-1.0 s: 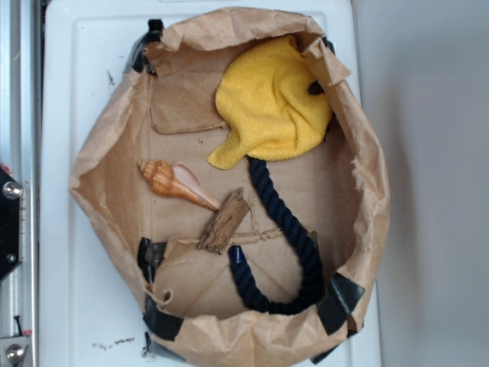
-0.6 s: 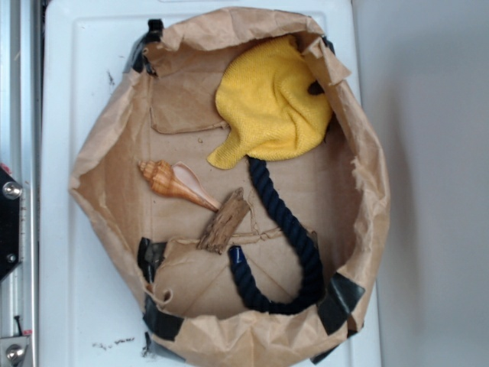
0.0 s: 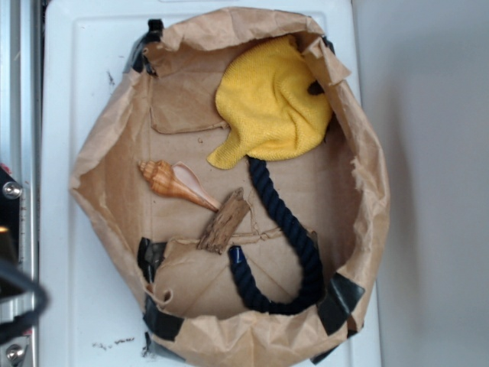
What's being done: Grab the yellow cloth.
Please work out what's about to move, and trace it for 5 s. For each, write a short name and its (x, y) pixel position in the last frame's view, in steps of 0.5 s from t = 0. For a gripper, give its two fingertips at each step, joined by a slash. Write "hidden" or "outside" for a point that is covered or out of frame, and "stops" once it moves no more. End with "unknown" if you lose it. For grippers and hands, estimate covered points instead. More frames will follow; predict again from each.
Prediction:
yellow cloth: (272, 105) (272, 105) (272, 105) (272, 105) (272, 105) (272, 105) (272, 105) (272, 105) (272, 105) (276, 106) (280, 112)
robot gripper: outside outside (241, 205)/(240, 287) (276, 214)/(270, 296) (311, 222)/(301, 304) (302, 183)/(296, 265) (263, 113)/(267, 196) (296, 134)/(293, 212) (292, 72)/(293, 148) (302, 90)/(297, 138) (308, 112)/(306, 127)

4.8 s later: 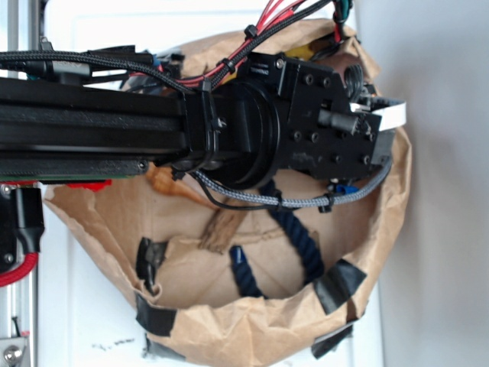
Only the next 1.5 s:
yellow cloth: (283, 107) (275, 120) (267, 132) (261, 142)
robot gripper: (313, 109)/(309, 124) (301, 116)/(300, 132) (290, 124)/(290, 139) (281, 130)/(283, 145)

